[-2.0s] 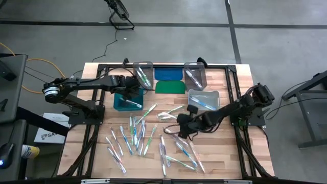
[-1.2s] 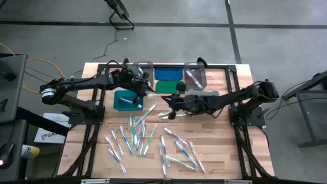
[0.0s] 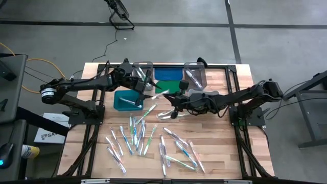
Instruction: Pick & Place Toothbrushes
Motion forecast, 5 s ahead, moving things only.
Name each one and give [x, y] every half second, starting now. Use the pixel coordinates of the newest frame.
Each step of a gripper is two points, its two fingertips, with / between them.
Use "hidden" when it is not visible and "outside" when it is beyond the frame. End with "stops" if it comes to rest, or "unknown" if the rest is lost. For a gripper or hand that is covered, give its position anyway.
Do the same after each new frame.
wrapped pink toothbrush: [160, 95] [160, 93] [159, 93] [150, 93] [140, 93] [131, 94] [130, 94] [129, 95] [129, 97] [131, 101] [131, 101]
robot's left gripper: [162, 89]/[159, 98] [162, 89]/[160, 95] [161, 93]/[160, 94] [151, 90]/[151, 90] [135, 91]/[135, 91] [133, 93]/[133, 94] [131, 93]/[131, 93] [130, 95]/[130, 95] [130, 96]/[130, 98] [133, 94]/[131, 99] [134, 93]/[132, 98]
robot's right gripper: [163, 94]/[163, 94] [162, 93]/[162, 93] [162, 93]/[163, 93] [172, 96]/[173, 93] [180, 99]/[183, 92] [185, 98]/[188, 92] [188, 84]/[191, 78] [188, 75]/[189, 69] [190, 74]/[191, 68] [191, 90]/[192, 84] [198, 109]/[201, 105]

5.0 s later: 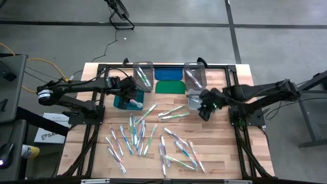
wrapped pink toothbrush: [197, 157] [197, 157] [197, 157] [197, 157] [197, 157] [199, 155] hidden hidden [175, 100] [168, 83] [165, 81]
robot's left gripper: [134, 93]/[132, 98] [134, 93]/[133, 98] [134, 93]/[133, 98] [135, 92]/[134, 97] [135, 93]/[134, 97] [135, 92]/[134, 97] [137, 91]/[136, 96] [142, 88]/[141, 93] [147, 87]/[146, 92] [156, 78]/[155, 83] [160, 78]/[159, 84]
robot's right gripper: [198, 109]/[201, 105] [198, 125]/[202, 121] [198, 138]/[202, 134] [192, 147]/[196, 143] [192, 150]/[196, 147] [196, 145]/[197, 144] [198, 136]/[198, 136] [189, 111]/[189, 111] [167, 91]/[167, 91] [163, 79]/[163, 79] [161, 77]/[161, 77]

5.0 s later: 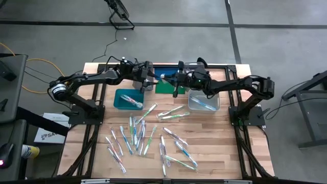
wrapped pink toothbrush: [165, 81] [163, 82] [162, 84] [162, 83] [153, 83] [140, 86] [136, 91] [132, 97] [130, 100] stops
robot's left gripper: [160, 78]/[159, 84] [163, 81]/[161, 87] [163, 82]/[162, 87] [163, 84]/[163, 85] [159, 82]/[159, 82] [141, 85]/[141, 85] [126, 88]/[126, 88] [125, 94]/[125, 94] [124, 96]/[124, 96] [124, 92]/[122, 95] [125, 91]/[124, 93]
robot's right gripper: [161, 77]/[161, 77] [160, 79]/[160, 79] [159, 82]/[159, 82] [159, 83]/[159, 83] [163, 84]/[164, 77] [173, 87]/[175, 80] [175, 89]/[177, 82] [175, 90]/[177, 83] [176, 93]/[178, 86] [176, 97]/[178, 89] [179, 105]/[181, 98]

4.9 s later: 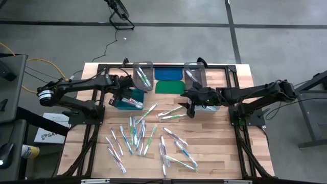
robot's left gripper: [124, 91]/[123, 95] [127, 89]/[127, 89] [129, 91]/[129, 91] [133, 97]/[133, 97] [133, 100]/[133, 100] [134, 109]/[134, 109] [130, 107]/[130, 107] stops
robot's right gripper: [178, 103]/[180, 96] [182, 114]/[183, 107] [186, 118]/[188, 111] [187, 121]/[188, 113] [182, 124]/[183, 116] [179, 125]/[180, 118] [178, 124]/[180, 118] [178, 119]/[179, 112] [178, 119]/[179, 112] [177, 121]/[178, 114] [177, 118]/[177, 114]

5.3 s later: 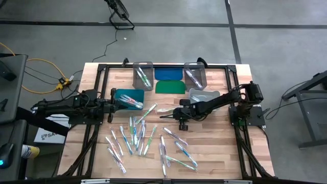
wrapped green toothbrush: [172, 110] [171, 108] [168, 104] [164, 96] [161, 94] [159, 93] [158, 88] [156, 82] [153, 77] [146, 77] [144, 76]
robot's left gripper: [128, 108]/[128, 108] [129, 103]/[129, 103] [130, 96]/[131, 102] [140, 95]/[140, 101] [149, 88]/[149, 95] [160, 90]/[159, 97] [161, 89]/[161, 96] [161, 88]/[161, 88] [156, 76]/[156, 76] [154, 74]/[154, 74] [147, 75]/[147, 76]
robot's right gripper: [177, 116]/[177, 116] [176, 119]/[176, 119] [177, 109]/[177, 109] [169, 97]/[169, 97] [168, 93]/[168, 93] [167, 95]/[167, 95] [167, 94]/[167, 94] [167, 90]/[167, 90] [174, 85]/[177, 80] [178, 85]/[181, 79] [178, 86]/[182, 79]

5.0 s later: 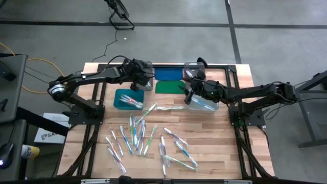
wrapped green toothbrush: [170, 108] [170, 108] [170, 108] [170, 108] [170, 108] [171, 108] [169, 105] [168, 100] [172, 91] [167, 88] [162, 87]
robot's left gripper: [147, 75]/[147, 76] [148, 75]/[145, 79] [144, 70]/[143, 75] [145, 77]/[143, 81] [143, 82]/[142, 86] [142, 83]/[142, 87] [142, 83]/[142, 87] [143, 81]/[143, 86] [149, 79]/[149, 84] [157, 79]/[156, 85] [158, 82]/[157, 88]
robot's right gripper: [178, 86]/[182, 79] [178, 87]/[181, 81] [177, 95]/[179, 88] [172, 101]/[173, 94] [174, 111]/[174, 104] [174, 111]/[174, 105] [172, 108]/[172, 108] [173, 102]/[173, 102] [173, 91]/[173, 91] [167, 89]/[167, 89] [160, 87]/[160, 87]

